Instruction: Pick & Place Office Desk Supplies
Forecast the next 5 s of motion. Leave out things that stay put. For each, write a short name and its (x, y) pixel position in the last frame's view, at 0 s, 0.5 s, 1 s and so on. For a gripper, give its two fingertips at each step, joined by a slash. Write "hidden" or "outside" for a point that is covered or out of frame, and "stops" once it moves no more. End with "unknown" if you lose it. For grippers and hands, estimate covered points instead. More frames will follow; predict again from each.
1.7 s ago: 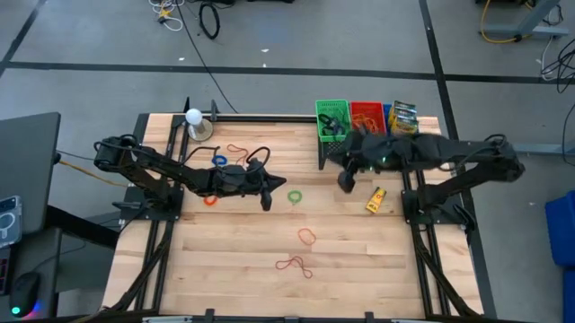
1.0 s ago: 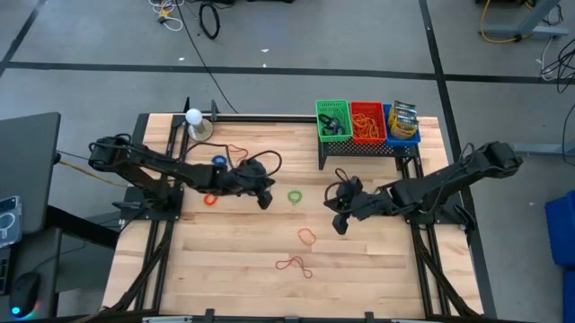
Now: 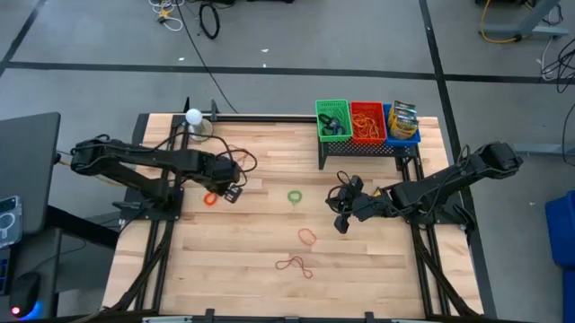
orange ring: (210, 198) hidden hidden hidden (294, 173) (304, 175) (305, 181) (305, 188) (305, 188) (305, 185) (306, 174)
robot's left gripper: (225, 188)/(227, 189) (212, 200)/(217, 202) (219, 200)/(220, 200) (267, 188)/(267, 188) (294, 180)/(294, 180) (304, 181)/(304, 181) (305, 188)/(304, 188) (304, 192)/(304, 192) (304, 193)/(304, 193) (304, 192)/(304, 192) (304, 181)/(302, 185)
robot's right gripper: (326, 202)/(326, 201) (326, 200)/(326, 200) (324, 199)/(324, 199) (324, 202)/(324, 201) (319, 201)/(319, 201) (313, 199)/(316, 195) (310, 182)/(315, 174) (306, 185)/(308, 176) (306, 184)/(307, 176) (306, 180)/(306, 177) (307, 172)/(307, 171)

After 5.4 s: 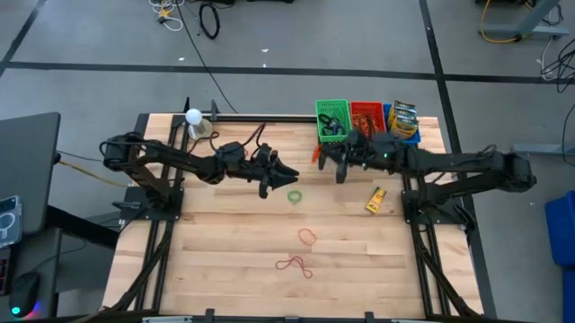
orange ring: (315, 154) (330, 124) (327, 120) stops
robot's left gripper: (299, 174)/(298, 180) (296, 170)/(296, 170) (282, 176)/(282, 177) (281, 180)/(281, 180) (281, 181)/(281, 181) (281, 182)/(282, 183) (282, 185)/(282, 186) (282, 187)/(282, 187) (282, 188)/(282, 189) stops
robot's right gripper: (318, 151)/(318, 151) (339, 113)/(339, 113) (333, 118)/(339, 113) (338, 115)/(343, 111) (320, 152)/(320, 152) (314, 180)/(314, 180) (306, 221)/(306, 221) (308, 246)/(310, 238) (309, 255)/(309, 240) (305, 248)/(306, 239) (307, 244)/(307, 244)

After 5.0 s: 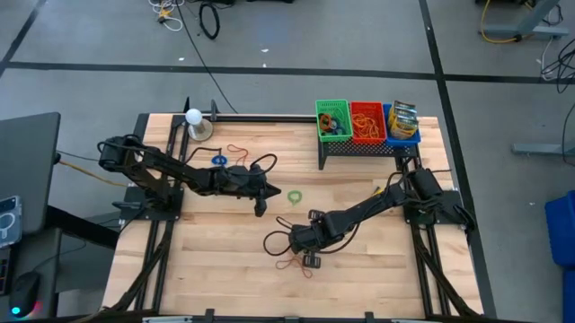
robot's left gripper: (281, 191)/(281, 192) (280, 186)/(280, 186) (280, 184)/(280, 185) (279, 182)/(280, 183) (278, 177)/(278, 177) (274, 164)/(274, 164) (250, 155)/(250, 155) (243, 156)/(247, 159) (245, 153)/(250, 155) (245, 155)/(248, 156) (249, 160)/(249, 160)
robot's right gripper: (307, 244)/(307, 244) (311, 228)/(311, 228) (353, 134)/(353, 134) (366, 115)/(367, 115) (362, 116)/(370, 112) (359, 121)/(359, 121) (333, 155)/(333, 155) stops

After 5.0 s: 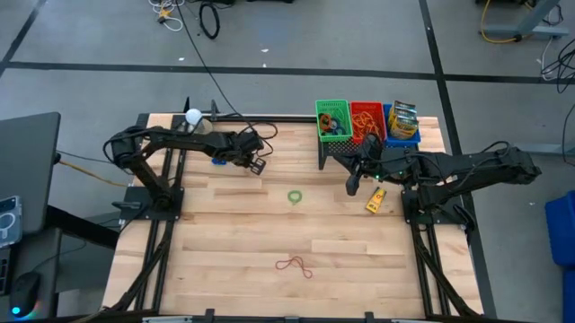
long red rubber band: hidden hidden (280, 191) (283, 196) (285, 201) (291, 202) (304, 194) (337, 158) (357, 133) (360, 127) (363, 125)
robot's left gripper: (249, 160)/(249, 160) (257, 170)/(257, 170) (280, 185)/(280, 185) (293, 196)/(293, 196) (294, 200)/(294, 200) (295, 199)/(295, 199) (283, 180)/(284, 184) (277, 172)/(277, 172) (274, 170)/(274, 170) stops
robot's right gripper: (334, 157)/(334, 156) (334, 159)/(334, 159) (319, 184)/(320, 181) (301, 199)/(303, 188) (295, 202)/(296, 193) (295, 200)/(296, 196) (300, 198)/(300, 198) (331, 160)/(331, 159) (370, 114)/(371, 114) (369, 118)/(376, 115) (366, 120)/(370, 118)

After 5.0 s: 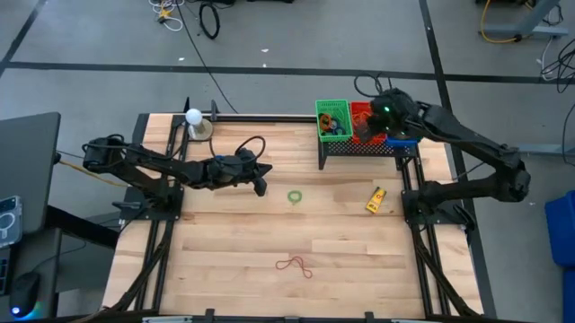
green ring: (295, 196) (295, 196) (295, 196) (296, 196) (302, 197) (311, 198) (317, 198) (318, 199) (319, 191) (329, 152) (331, 124)
robot's left gripper: (272, 167)/(272, 167) (273, 173)/(274, 174) (286, 189)/(289, 194) (292, 190)/(296, 195) (290, 191)/(290, 191) (302, 189)/(303, 190) (314, 193)/(314, 193) (315, 192)/(315, 192) (310, 186)/(311, 189) (296, 175)/(297, 177) (286, 176)/(286, 176)
robot's right gripper: (366, 120)/(370, 118) (334, 162)/(334, 162) (335, 183)/(336, 182) (335, 182)/(335, 182) (334, 182)/(335, 182) (332, 197)/(333, 196) (327, 198)/(330, 195) (321, 200)/(323, 198) (321, 195)/(321, 194) (331, 151)/(332, 151) (334, 119)/(336, 118)

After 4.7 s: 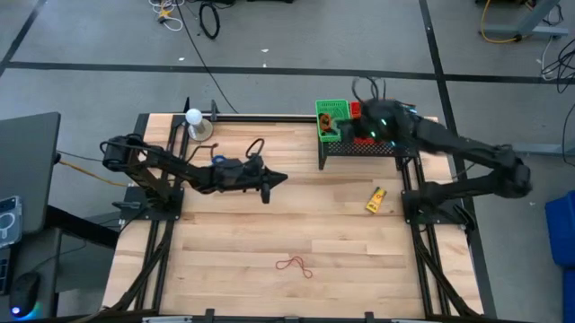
robot's right gripper: (340, 125)/(341, 125) (332, 118)/(338, 116) (347, 127)/(352, 122) (370, 185)/(370, 183) (378, 213)/(369, 203) (380, 212)/(370, 204) (376, 213)/(367, 206) (361, 216)/(356, 208) (367, 217)/(360, 204) (366, 217)/(360, 207) (356, 216)/(354, 207)

